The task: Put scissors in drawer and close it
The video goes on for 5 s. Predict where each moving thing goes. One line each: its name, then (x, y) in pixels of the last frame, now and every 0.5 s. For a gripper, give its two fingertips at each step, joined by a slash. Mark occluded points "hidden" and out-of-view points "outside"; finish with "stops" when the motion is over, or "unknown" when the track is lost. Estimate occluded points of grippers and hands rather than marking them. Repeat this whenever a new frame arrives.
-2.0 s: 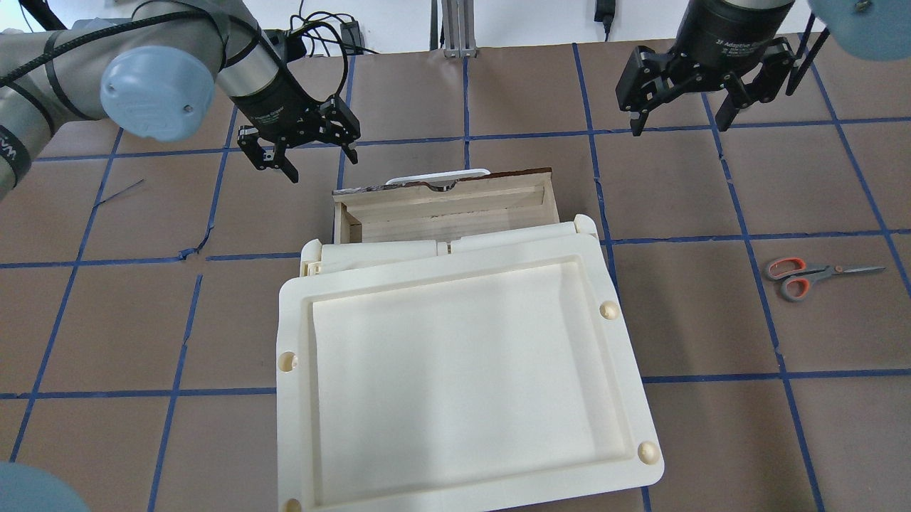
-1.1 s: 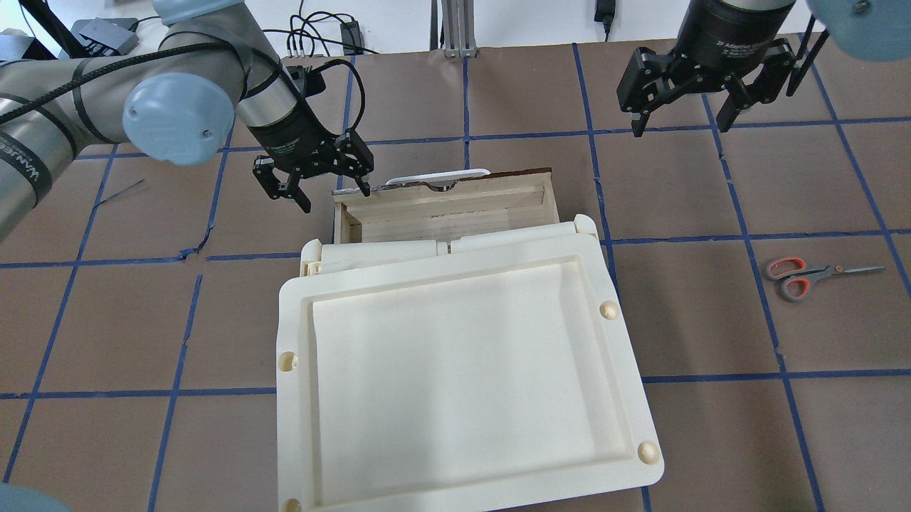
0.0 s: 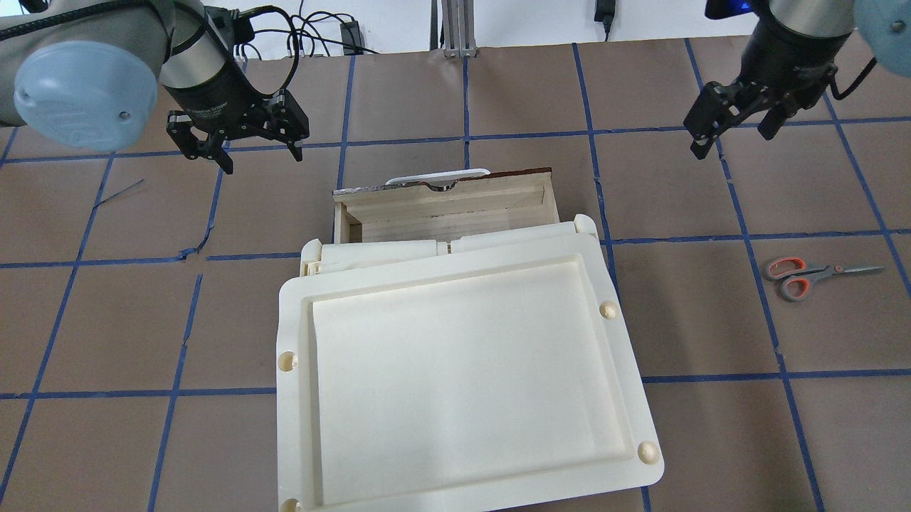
orange and grey scissors: (814, 276) (814, 276) (814, 276) (814, 276) (814, 276) (814, 276) (815, 274) (822, 258) (828, 199) (759, 136) (628, 117)
robot's left gripper: (236, 168)/(299, 155) (229, 171)/(293, 159) (231, 173)/(294, 161) (230, 174)/(294, 162) (233, 181)/(297, 169) (235, 188)/(299, 176) stops
robot's right gripper: (699, 153)/(762, 135) (797, 212)/(837, 180) (855, 267)/(866, 221) (843, 283)/(835, 234) (833, 285)/(815, 237) (836, 288)/(815, 243) (835, 282)/(822, 257) (838, 262)/(832, 244) (842, 211)/(841, 192) (774, 146)/(773, 126) (637, 124)/(640, 104)

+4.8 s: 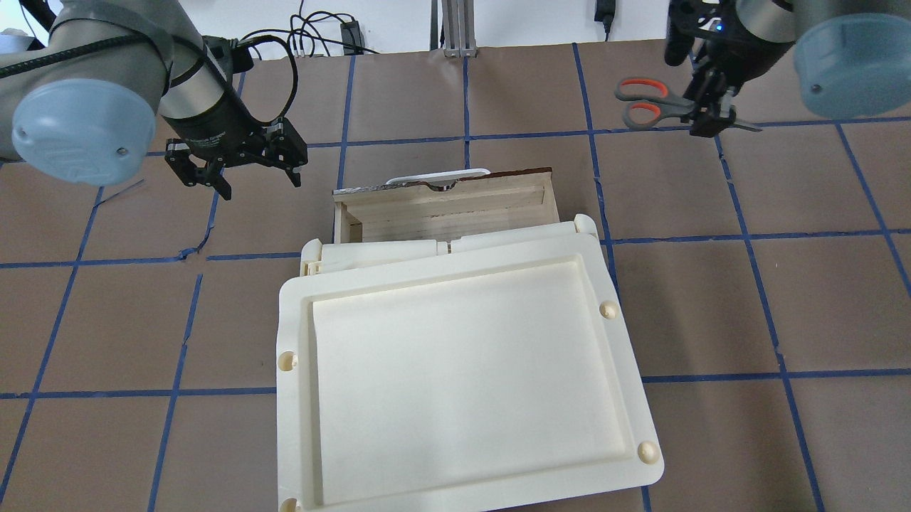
orange and grey scissors: (676, 110) (556, 128) (497, 162) (466, 184) (450, 195) (436, 204) (426, 211) (423, 217) (423, 221) stops
robot's right gripper: (695, 125)/(696, 104) (559, 148)/(565, 127) (492, 191)/(498, 171) (472, 202)/(476, 182) (459, 212)/(461, 192) (452, 213)/(453, 193) (440, 227)/(442, 207) (439, 233)/(441, 214) (440, 236)/(441, 217) stops

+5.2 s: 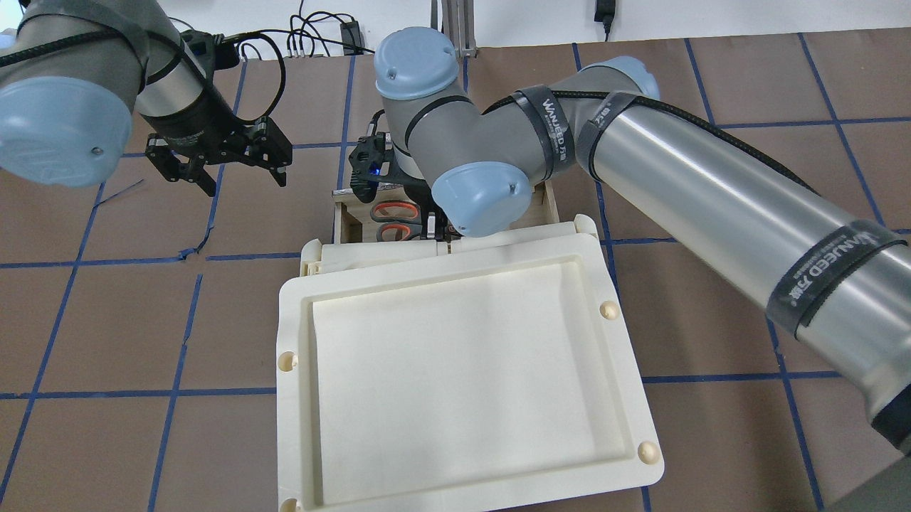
robot's left gripper: (218, 190)/(282, 180) (218, 191)/(282, 181) (218, 191)/(282, 181) (218, 194)/(282, 184) (219, 194)/(282, 185) (214, 188)/(278, 179) (201, 154)/(264, 144) (243, 148)/(297, 136) (280, 162)/(329, 147) (293, 166)/(341, 152) (297, 177)/(345, 163)
robot's right gripper: (441, 241)/(443, 222) (442, 244)/(444, 226) (442, 244)/(443, 225) (439, 247)/(443, 206) (487, 180)/(502, 126) (584, 125)/(636, 83) (629, 124)/(703, 108) (651, 127)/(727, 121) (662, 128)/(741, 128) (664, 133)/(742, 128) (669, 136)/(747, 130)

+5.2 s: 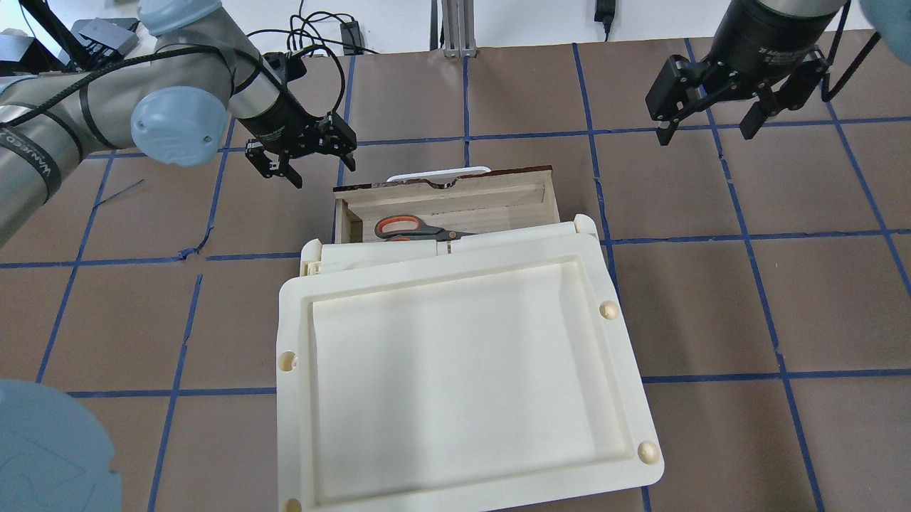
orange and grey scissors: (420, 233) (420, 233) (420, 233) (419, 235) (417, 240) (417, 249) (419, 256) hidden hidden hidden hidden
wooden drawer with white handle: (447, 216) (447, 216) (447, 216) (446, 218) (445, 223) (445, 232) (446, 248) (447, 268) (448, 277) hidden hidden
robot's left gripper: (301, 181)/(350, 165) (314, 189)/(362, 171) (316, 194)/(365, 176) (317, 203)/(367, 185) (313, 212)/(364, 194) (309, 225)/(362, 206) (306, 240)/(360, 220) (307, 256)/(361, 236) (306, 270)/(361, 250) (304, 285)/(360, 264) (289, 206)/(344, 187)
robot's right gripper: (665, 139)/(742, 133) (667, 150)/(744, 145) (669, 137)/(750, 134) (665, 138)/(746, 133) (645, 138)/(726, 132) stops

